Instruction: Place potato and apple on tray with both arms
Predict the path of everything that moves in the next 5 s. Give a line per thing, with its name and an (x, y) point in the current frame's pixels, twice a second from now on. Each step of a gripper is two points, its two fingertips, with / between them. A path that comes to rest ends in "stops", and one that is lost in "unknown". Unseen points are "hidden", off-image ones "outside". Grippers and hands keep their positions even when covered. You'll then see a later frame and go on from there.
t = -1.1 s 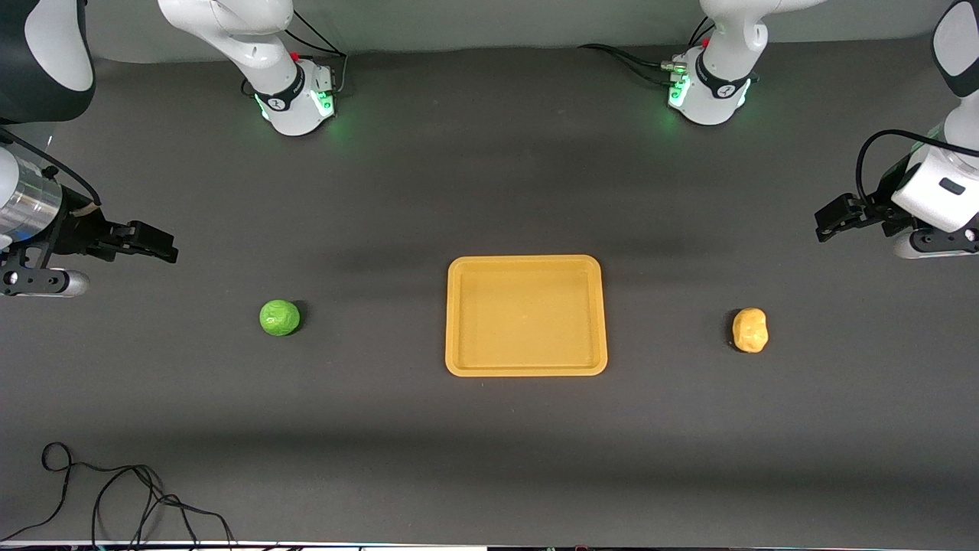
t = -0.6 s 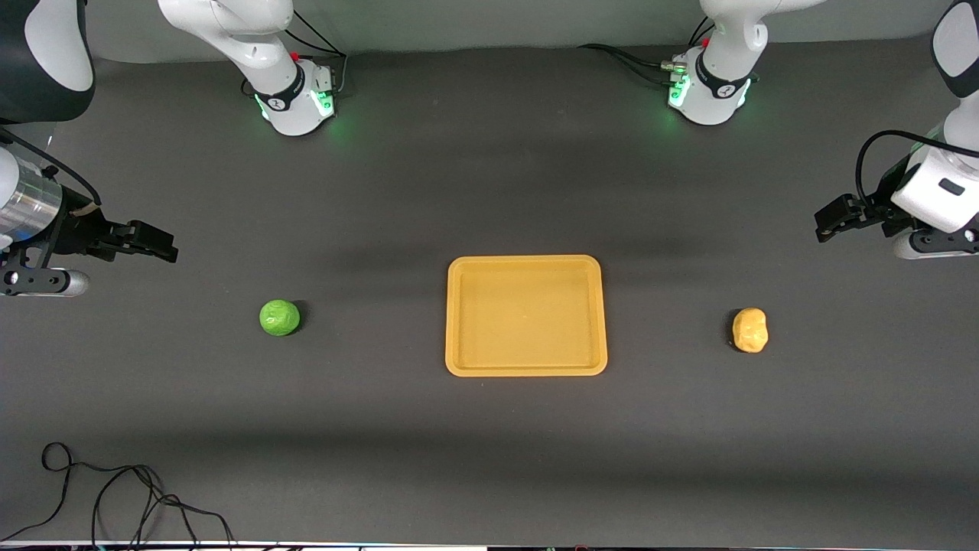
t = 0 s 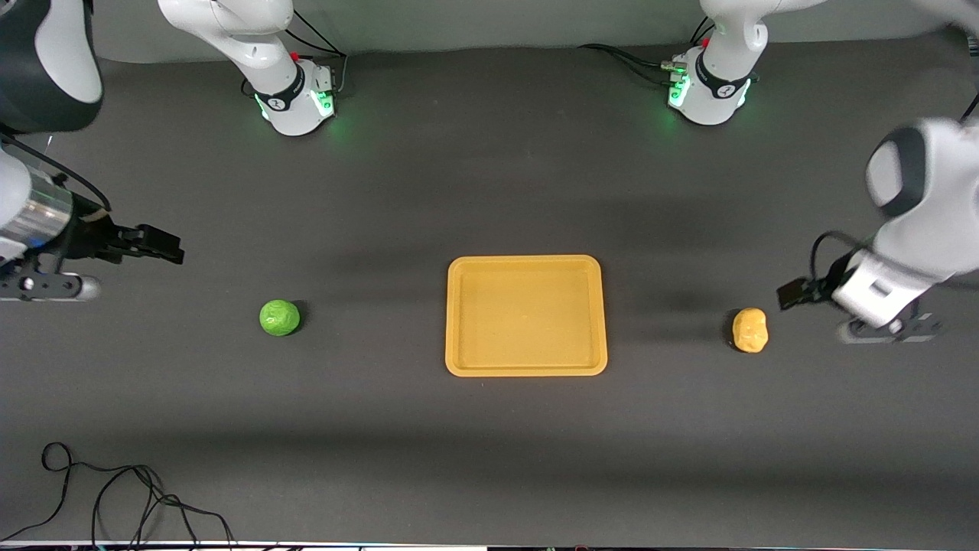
green apple: (278, 317) (278, 317) (278, 317) (278, 317) (278, 317) (286, 318) (315, 312) (399, 321) (478, 326) (503, 321) (510, 317)
yellow potato: (750, 329) (749, 329) (748, 327) (735, 323) (670, 317) hidden hidden hidden hidden (581, 314) (581, 314)
robot's left gripper: (784, 305)/(836, 303) (725, 337)/(768, 340) (724, 336)/(757, 340) (727, 332)/(755, 334) (652, 330)/(681, 326) (581, 320)/(609, 315) (573, 324)/(599, 317) (568, 321)/(598, 315) (565, 325)/(606, 315) (651, 332)/(700, 323) (782, 296)/(842, 292)
robot's right gripper: (125, 258)/(180, 259) (170, 296)/(220, 294) (222, 314)/(265, 312) (257, 310)/(296, 308) (265, 317)/(299, 317) (251, 316)/(283, 316) (298, 310)/(334, 309) (408, 309)/(442, 316) (464, 320)/(495, 330) (492, 314)/(522, 323) (496, 309)/(526, 317)

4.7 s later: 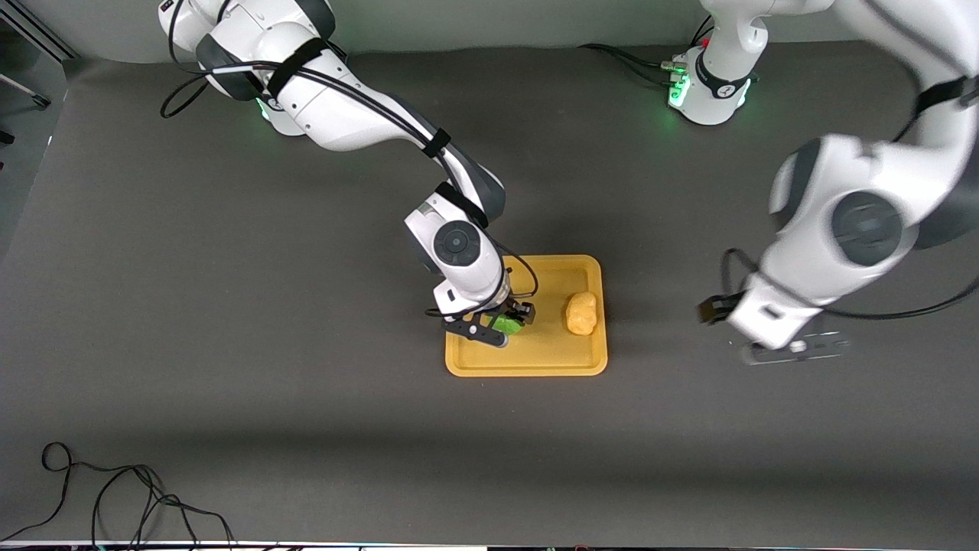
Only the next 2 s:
robot's left gripper: (712, 320)/(767, 313) (827, 280)/(891, 276) (860, 249)/(928, 250) (857, 246)/(925, 247) (852, 246)/(919, 247)
robot's right gripper: (492, 313)/(522, 322) (492, 307)/(528, 317) (454, 316)/(496, 329) (318, 326)/(367, 331) (193, 296)/(245, 302)

